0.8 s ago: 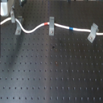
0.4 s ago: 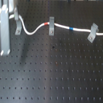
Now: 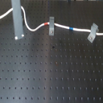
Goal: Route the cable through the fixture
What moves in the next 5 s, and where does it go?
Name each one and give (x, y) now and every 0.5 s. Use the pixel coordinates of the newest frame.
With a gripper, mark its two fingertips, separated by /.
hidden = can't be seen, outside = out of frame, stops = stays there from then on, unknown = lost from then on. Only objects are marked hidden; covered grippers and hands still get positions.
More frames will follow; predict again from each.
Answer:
white cable with colored bands: (44, 24) (45, 24) (45, 24) (46, 24) (46, 24) (46, 24) (46, 24) (46, 24) (47, 24) (48, 24) (49, 24)
robot gripper: (17, 11)/(17, 9) (19, 15)/(18, 14) (18, 18)/(16, 16) (16, 19)/(15, 17) (15, 20)/(14, 18) (16, 20)/(14, 18) (17, 21)/(15, 19) (16, 21)/(14, 19) (14, 21)/(13, 19) (12, 22)/(11, 20) (11, 22)/(9, 20)

